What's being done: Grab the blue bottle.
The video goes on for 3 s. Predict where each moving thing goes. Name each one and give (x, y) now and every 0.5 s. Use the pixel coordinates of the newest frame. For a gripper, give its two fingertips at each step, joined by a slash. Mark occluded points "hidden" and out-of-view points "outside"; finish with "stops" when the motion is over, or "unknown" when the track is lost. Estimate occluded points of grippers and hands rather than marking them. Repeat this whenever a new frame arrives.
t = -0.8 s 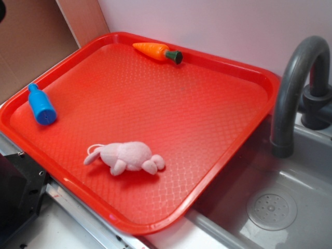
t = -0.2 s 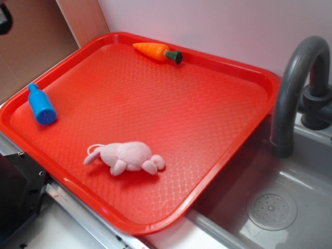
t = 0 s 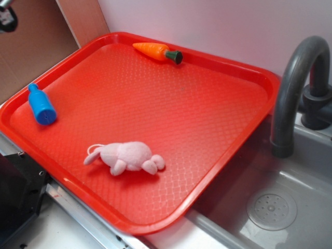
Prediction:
blue bottle: (41, 105) (41, 105) (41, 105) (38, 108) (40, 105) (38, 97) (45, 69)
robot's right gripper: outside/(12, 29) outside/(38, 64) (13, 88)/(53, 82) (19, 104)/(56, 97) (24, 107)/(56, 99) (28, 109)/(56, 102) (36, 62)/(66, 63)

